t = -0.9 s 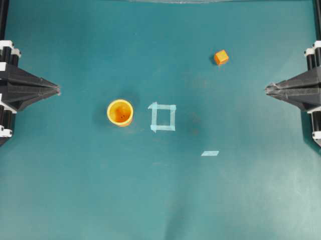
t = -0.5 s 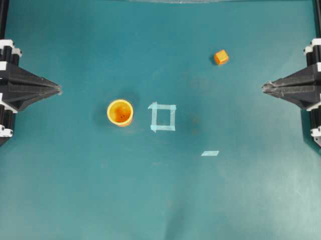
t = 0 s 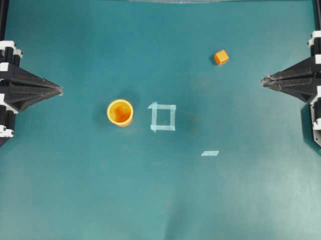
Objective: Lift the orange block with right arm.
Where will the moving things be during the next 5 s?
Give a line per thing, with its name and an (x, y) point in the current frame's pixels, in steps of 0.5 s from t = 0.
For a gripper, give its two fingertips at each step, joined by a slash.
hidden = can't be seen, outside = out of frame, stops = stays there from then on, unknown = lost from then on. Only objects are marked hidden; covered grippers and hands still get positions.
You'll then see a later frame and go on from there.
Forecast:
robot's right gripper: (265, 91)/(265, 78) (259, 93)/(261, 58) (241, 75)/(248, 42) (218, 65)/(233, 40) (211, 53)/(235, 38) (211, 58)/(235, 44) (211, 68)/(234, 55) (212, 63)/(235, 52) (211, 62)/(233, 50) stops

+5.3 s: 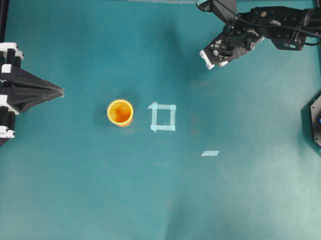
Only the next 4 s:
orange block: hidden (219, 47) hidden (229, 23) (234, 19) (234, 15) (235, 13) stops
robot's right gripper: (214, 60)/(232, 51) (211, 48)/(230, 39) (209, 34)/(230, 24) (218, 25)/(240, 15) (224, 20)/(247, 9) (223, 15)/(247, 5) (224, 14)/(248, 4) stops

